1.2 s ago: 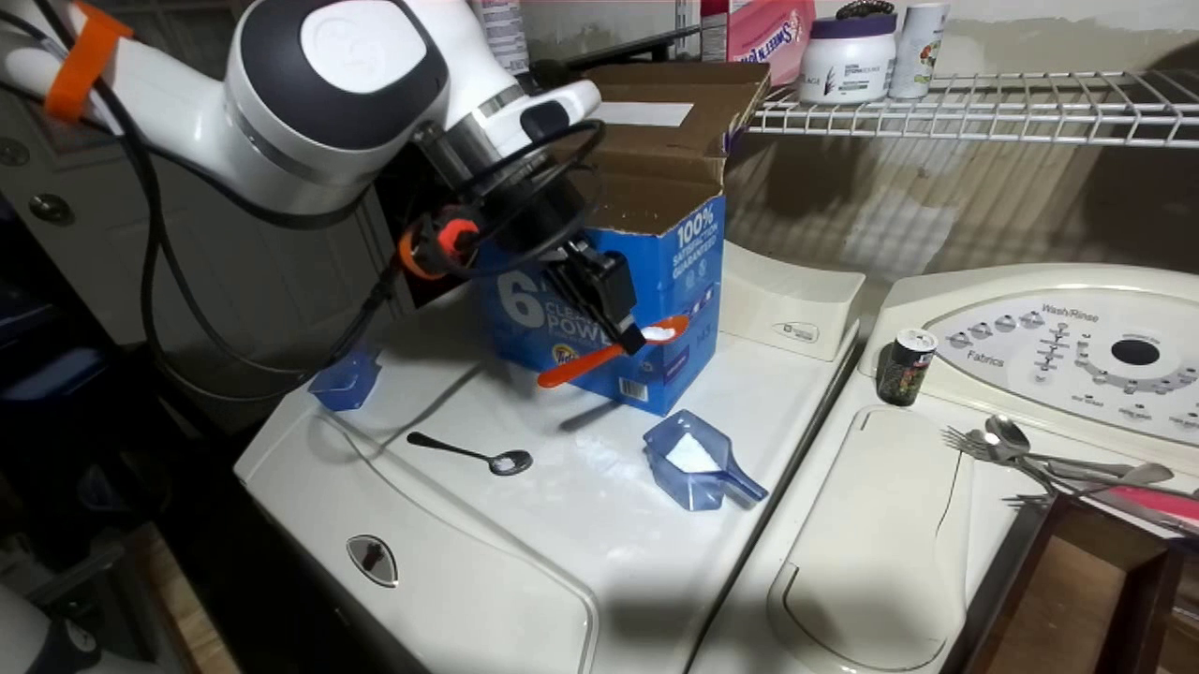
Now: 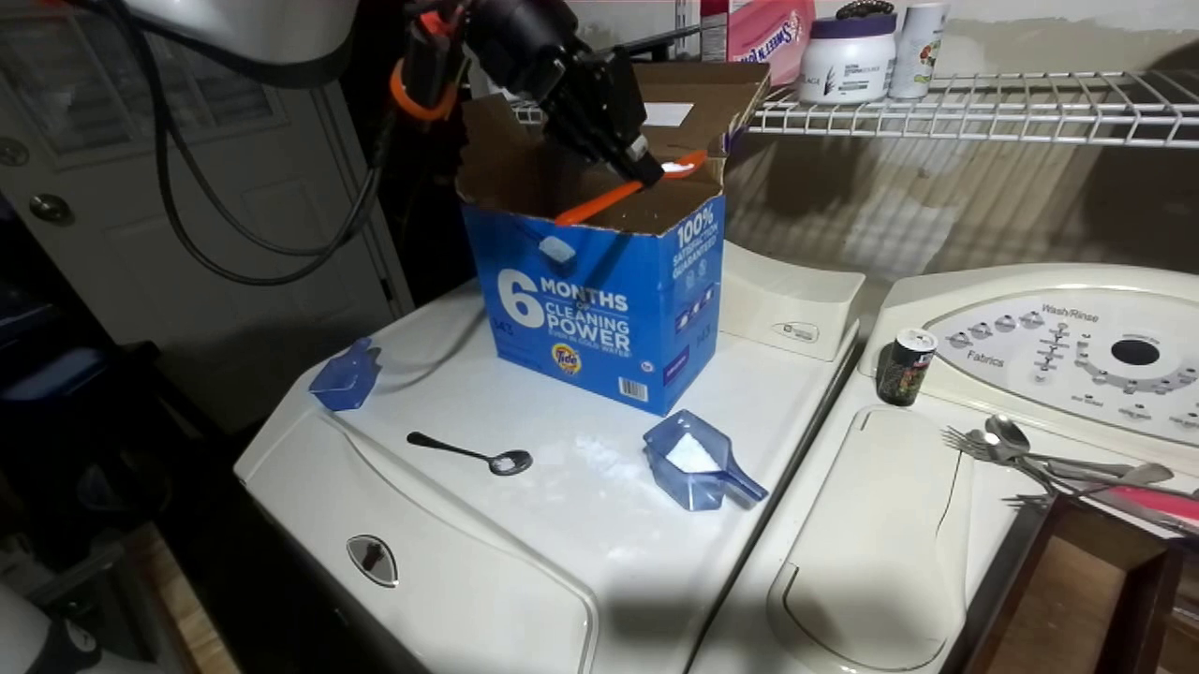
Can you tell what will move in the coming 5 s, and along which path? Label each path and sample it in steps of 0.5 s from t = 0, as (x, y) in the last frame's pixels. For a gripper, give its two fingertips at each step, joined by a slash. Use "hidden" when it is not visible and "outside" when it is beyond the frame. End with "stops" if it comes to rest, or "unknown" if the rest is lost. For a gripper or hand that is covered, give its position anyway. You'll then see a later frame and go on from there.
orange plastic spoon: (633, 187) (629, 165) (624, 144) (626, 128) (631, 106) (630, 95) (630, 89) (631, 89) (628, 102) (625, 116) (620, 132)
gripper: (657, 181)/(649, 186) (625, 132)/(618, 139) (634, 129)/(627, 139) (645, 119)/(639, 131) (649, 99)/(644, 112) (648, 90)/(644, 104) (648, 89)/(644, 103) (648, 86)/(644, 100) (649, 86)/(645, 100) (652, 95)/(647, 110) (642, 123)/(635, 136)

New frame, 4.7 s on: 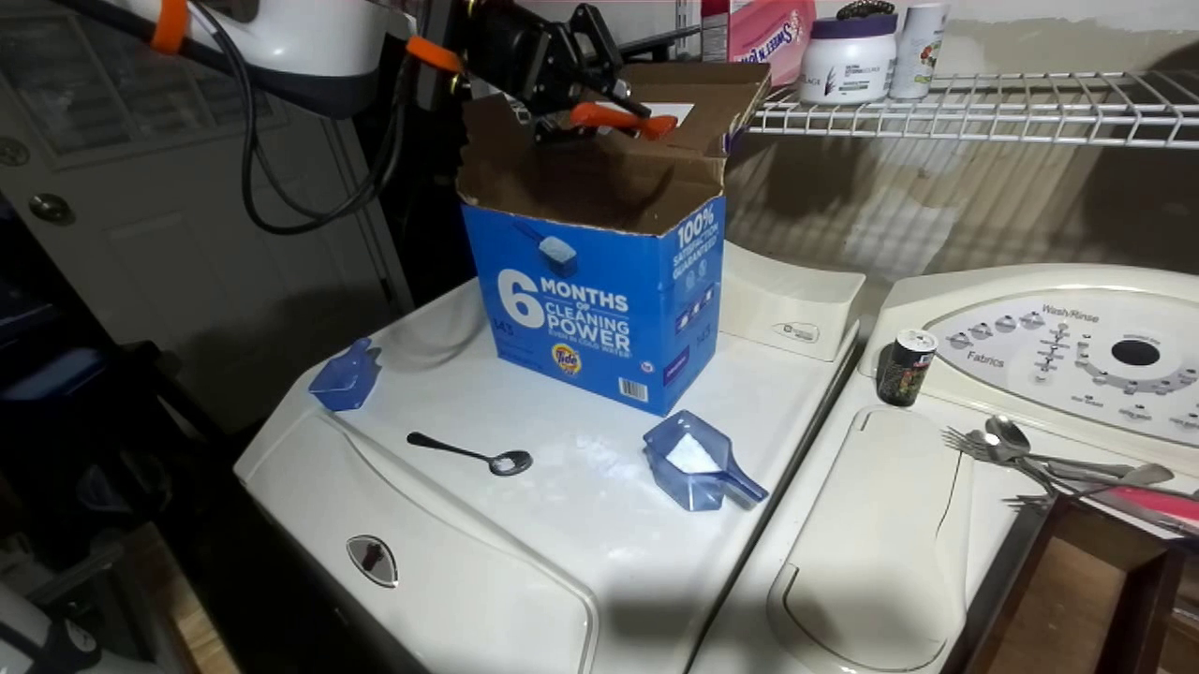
orange plastic spoon: (624, 122) (618, 146) (611, 196) (587, 251) (568, 288) (549, 327) (527, 369) (514, 402) (513, 418) (513, 428) (513, 433)
gripper: (646, 114)/(640, 128) (645, 133)/(638, 145) (631, 183)/(626, 189) (605, 248)/(602, 251) (602, 258)/(598, 260) (563, 329)/(562, 330) (533, 377)/(534, 374) (523, 409)/(526, 404) (521, 423)/(525, 418) (520, 434)/(526, 425) (526, 416)/(544, 384)

